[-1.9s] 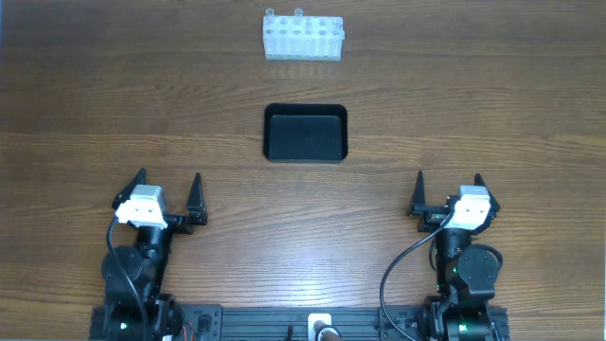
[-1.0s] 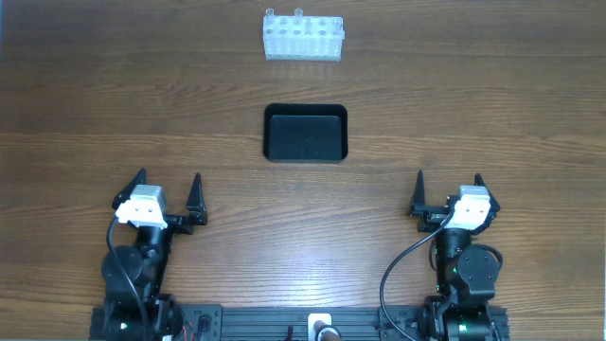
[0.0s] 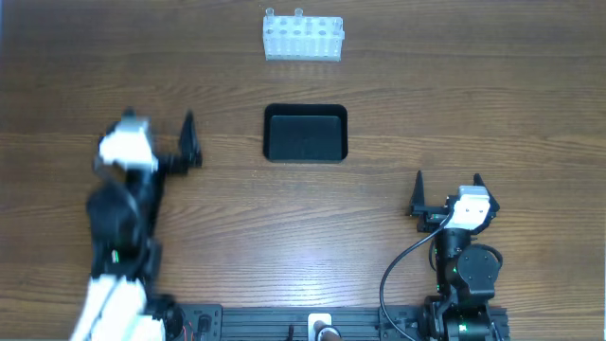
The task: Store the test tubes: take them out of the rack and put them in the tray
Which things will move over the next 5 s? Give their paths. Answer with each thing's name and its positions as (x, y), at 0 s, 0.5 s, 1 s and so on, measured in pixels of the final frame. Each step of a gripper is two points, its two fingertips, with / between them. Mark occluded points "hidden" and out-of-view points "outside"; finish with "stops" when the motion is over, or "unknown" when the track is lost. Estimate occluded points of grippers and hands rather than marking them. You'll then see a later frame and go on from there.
clear test tube: (271, 30) (271, 30) (271, 30) (271, 30) (271, 30) (271, 30) (271, 30) (271, 30) (270, 21) hidden (285, 73)
robot's left gripper: (134, 108)/(189, 112) (206, 5)/(256, 12) outside outside (248, 2)/(282, 2) (256, 6)/(278, 6) (265, 3)/(277, 4) (270, 3)/(274, 3) (271, 2)/(275, 2) outside (272, 38)/(276, 37)

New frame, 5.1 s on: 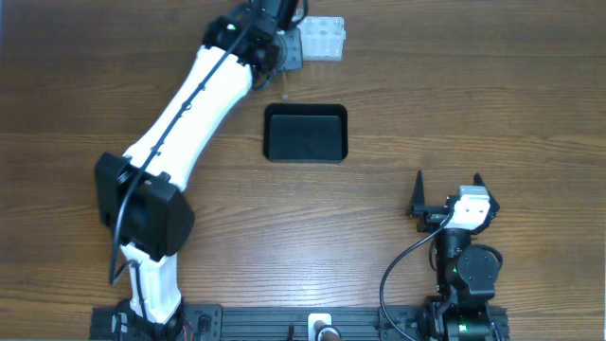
clear test tube: (285, 73) (282, 100) (281, 118) (281, 126) (281, 131) (282, 134) stops
robot's left gripper: (279, 49)/(284, 49) (281, 76)/(285, 75) (281, 97)/(285, 97) (282, 105)/(286, 105) (282, 108)/(286, 108) (282, 114)/(286, 114) (279, 115)/(290, 116) (244, 38)/(295, 32) outside outside/(307, 4) outside/(306, 6)

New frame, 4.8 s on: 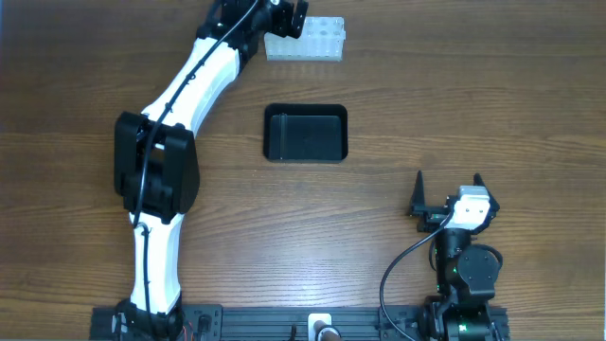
robot's left gripper: outside/(306, 3) outside/(306, 8) outside/(307, 7) outside/(309, 10) outside/(305, 8) (287, 0)/(306, 9) (289, 1)/(307, 9) (294, 4)/(306, 9) (299, 6)/(307, 10) stops

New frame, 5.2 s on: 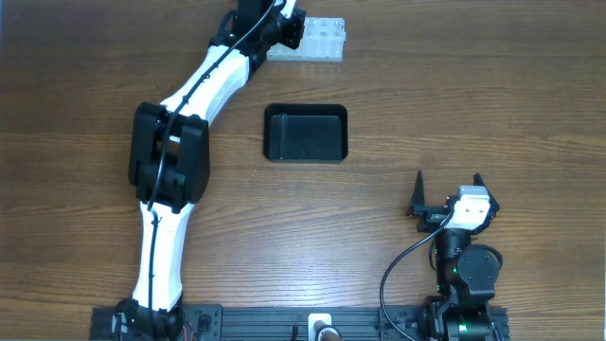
clear test tube: (299, 31) (296, 14) hidden (295, 96) (294, 108) (293, 116) (293, 122) (294, 129) (294, 132) stops
robot's left gripper: (301, 9)/(305, 11) outside outside (290, 73)/(295, 72) (291, 91)/(296, 90) (292, 95)/(296, 94) (291, 101)/(296, 101) (292, 103)/(296, 102) (294, 106)/(298, 105) (292, 106)/(300, 105) (272, 29)/(300, 26)

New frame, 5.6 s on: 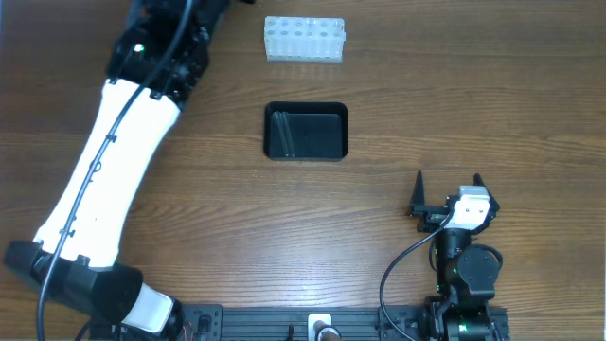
robot's left gripper: outside outside (128, 4)/(195, 22) (125, 125)/(188, 138) (148, 156)/(203, 169) (156, 166)/(208, 179) stops
robot's right gripper: (422, 173)/(475, 175) (422, 173)/(475, 175) (422, 173)/(475, 175) (422, 173)/(475, 175) (422, 173)/(475, 175) (422, 173)/(475, 175) (422, 173)/(475, 175) (422, 173)/(475, 175) (422, 173)/(475, 175) (427, 165)/(480, 169) (422, 102)/(476, 104)

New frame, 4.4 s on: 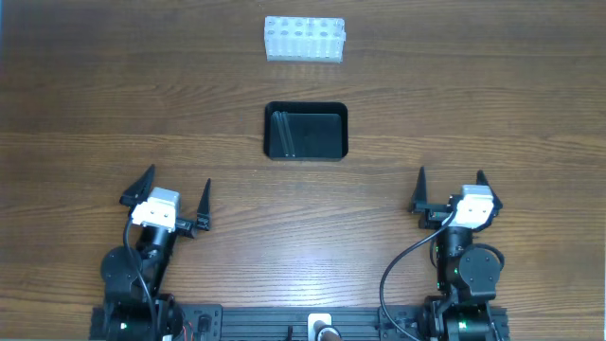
robot's right gripper: (424, 170)/(478, 172) (427, 123)/(481, 126) (348, 53)/(396, 43) (293, 31)/(336, 19) (283, 21)/(325, 10) (281, 22)/(320, 12) (289, 22)/(317, 16) (299, 22)/(314, 19) (302, 22)/(312, 21) (306, 21)/(311, 21) (308, 21)/(312, 21)

